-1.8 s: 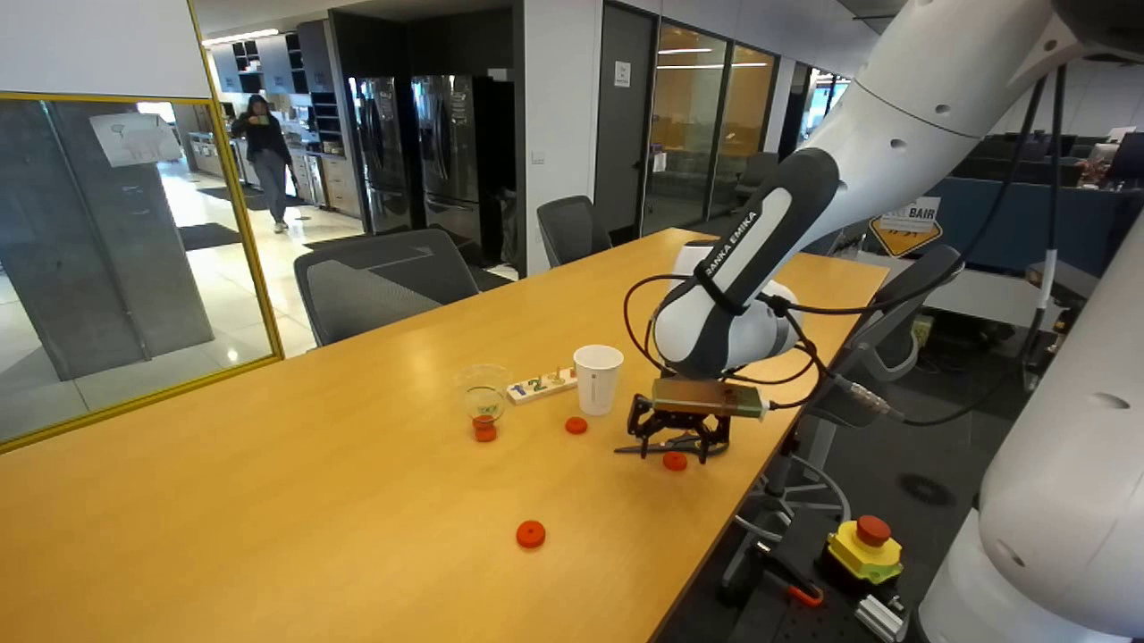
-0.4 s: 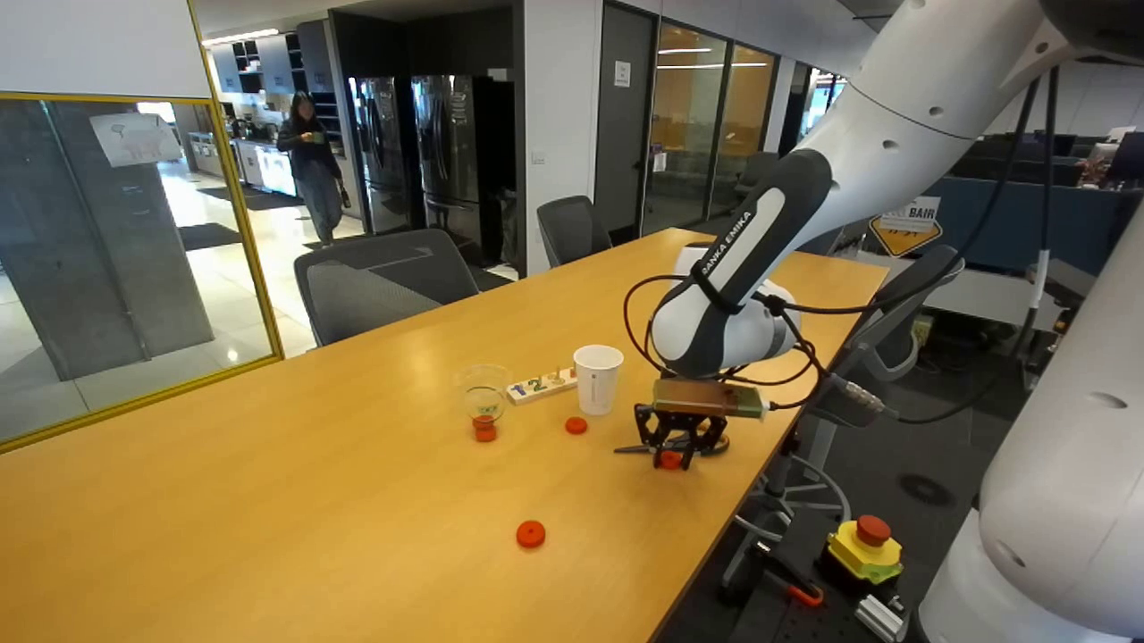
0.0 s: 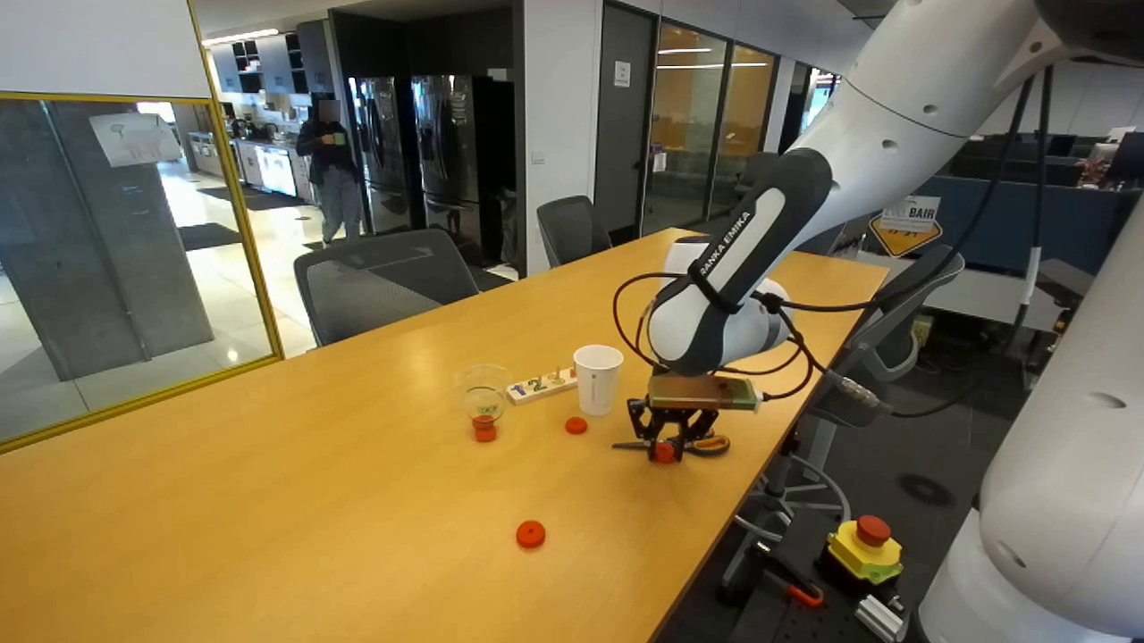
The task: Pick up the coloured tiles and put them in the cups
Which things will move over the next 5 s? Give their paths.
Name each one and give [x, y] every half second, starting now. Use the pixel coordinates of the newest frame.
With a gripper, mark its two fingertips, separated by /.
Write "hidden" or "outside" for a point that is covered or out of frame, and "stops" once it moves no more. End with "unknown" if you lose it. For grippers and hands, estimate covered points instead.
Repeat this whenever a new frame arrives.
red round tile: [663, 454] [581, 402] [529, 380] [508, 371] [490, 376] [484, 406] [484, 425] stops
gripper: [676, 457]/[652, 457] [590, 406]/[567, 407] [541, 386]/[518, 387] [519, 371]/[496, 373] [501, 378]/[478, 381] [509, 368]/[466, 373] [538, 370]/[488, 377] [584, 423]/[531, 438] [600, 489]/[547, 518] [585, 525]/[530, 558] [562, 530]/[506, 561]

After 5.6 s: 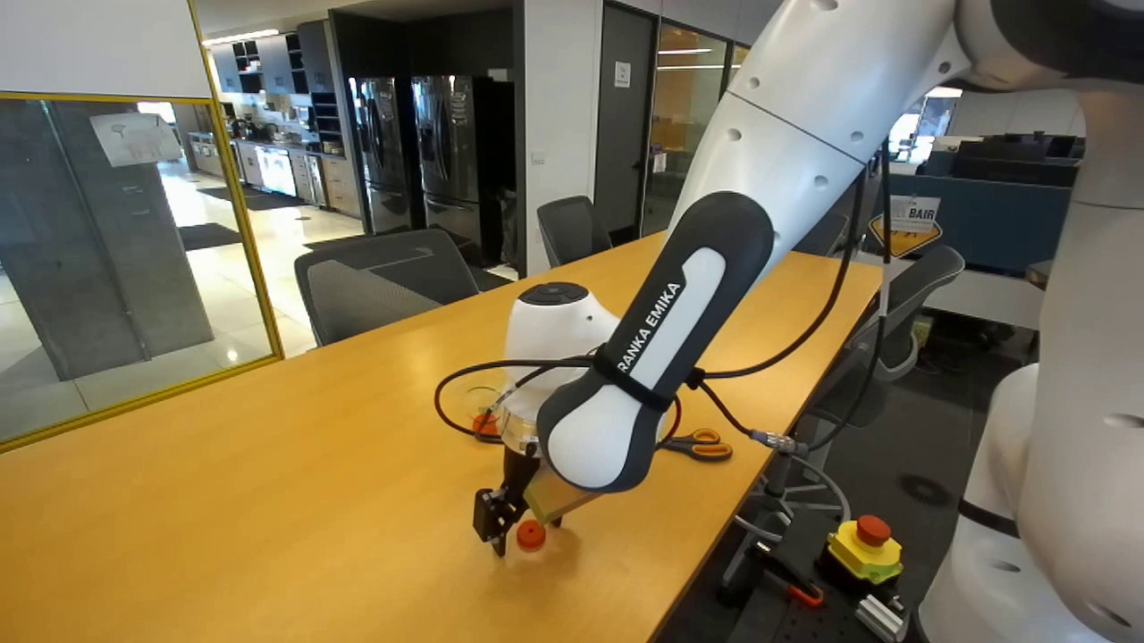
red round tile: [531, 534] [528, 533] [526, 532] [506, 497] [484, 456] [474, 422] [480, 396] [484, 372] [488, 422] stops
gripper: [551, 523]/[499, 550] [534, 526]/[507, 540] [533, 523]/[507, 539] [533, 507]/[508, 522] [504, 467]/[478, 479] [472, 387]/[444, 394] [483, 357]/[457, 362] [494, 368]/[472, 372] [509, 357]/[468, 365] [557, 312]/[508, 313] [599, 332]/[551, 332]

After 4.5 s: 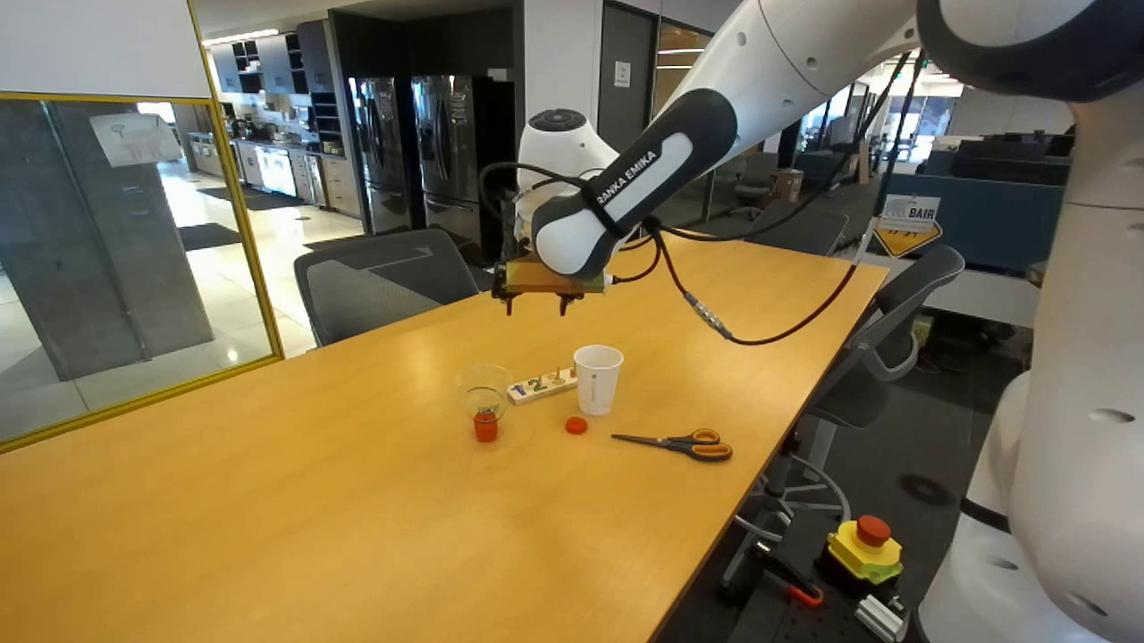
gripper: [561, 311]/[512, 311] [600, 334]/[552, 334] [592, 358]/[544, 355] [587, 380]/[541, 373] [581, 396]/[537, 385] [584, 400]/[540, 388] [595, 411]/[548, 402] [601, 419]/[553, 412] [599, 423]/[551, 417] stops

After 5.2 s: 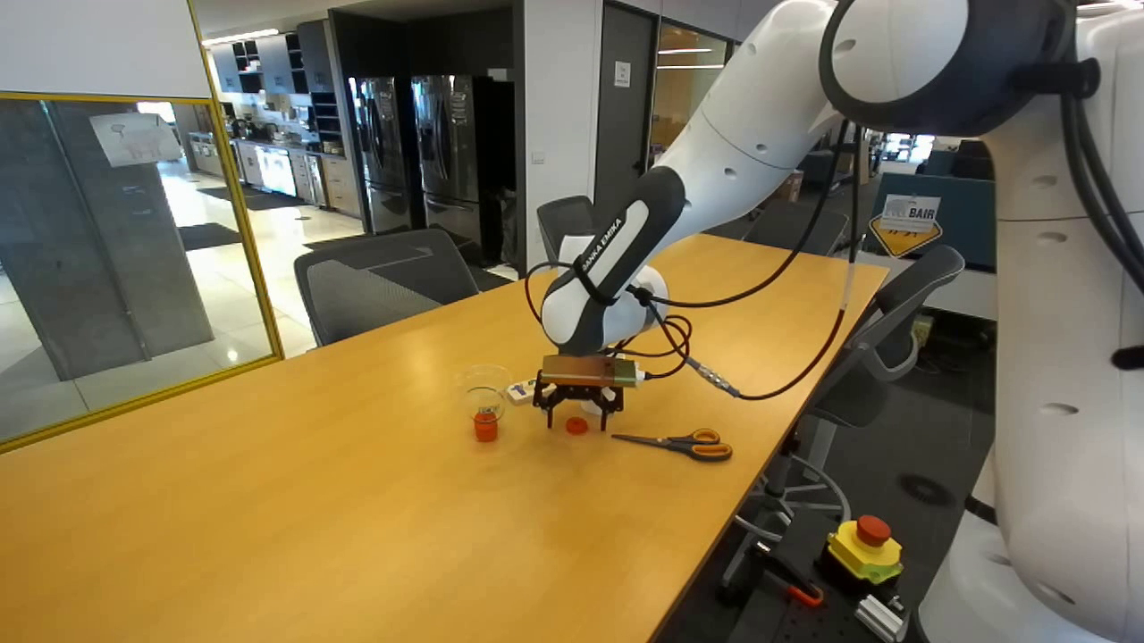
red round tile: [576, 425] [576, 425] [576, 425] [575, 425] [561, 417] [540, 396] [522, 367] [509, 359] [486, 368] [484, 406] [483, 409]
gripper: [601, 427]/[553, 426] [602, 427]/[554, 426] [600, 427]/[554, 427] [587, 426]/[565, 425] [582, 426]/[560, 426] [548, 396]/[526, 395] [536, 366]/[513, 367] [518, 355]/[495, 356] [499, 368]/[475, 369] [511, 368]/[465, 369] [549, 328]/[495, 333]

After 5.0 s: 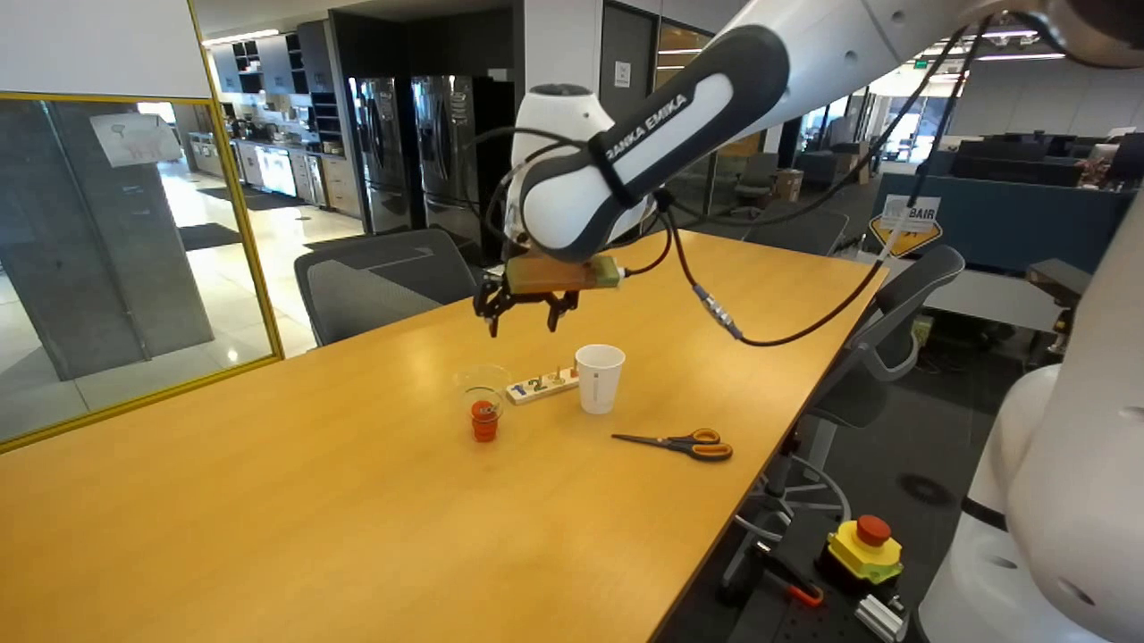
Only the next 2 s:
gripper: [549, 328]/[495, 333] [640, 261]/[586, 270] [724, 235]/[671, 245] [752, 284]/[707, 300] [769, 303]/[725, 322]

